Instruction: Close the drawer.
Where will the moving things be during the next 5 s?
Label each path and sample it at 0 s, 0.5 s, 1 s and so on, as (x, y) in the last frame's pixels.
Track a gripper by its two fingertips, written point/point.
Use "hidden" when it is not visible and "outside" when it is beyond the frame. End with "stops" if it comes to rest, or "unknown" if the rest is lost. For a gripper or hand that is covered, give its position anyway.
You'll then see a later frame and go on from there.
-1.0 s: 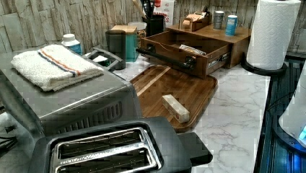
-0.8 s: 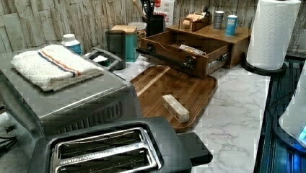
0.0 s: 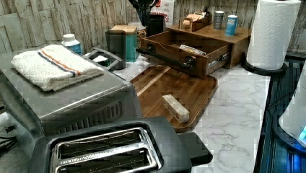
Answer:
wooden drawer with black handle: (185, 53) (185, 53) (185, 53) (185, 53) (185, 53) (187, 52) (194, 49) (204, 45) stops
black robot gripper: (143, 26)/(145, 26) (150, 50)/(152, 50) (150, 65)/(152, 65) (149, 68)/(151, 68) (150, 65)/(153, 65) (156, 62)/(159, 62) (166, 57)/(169, 58) (180, 51)/(183, 51) (183, 50)/(185, 50) stops

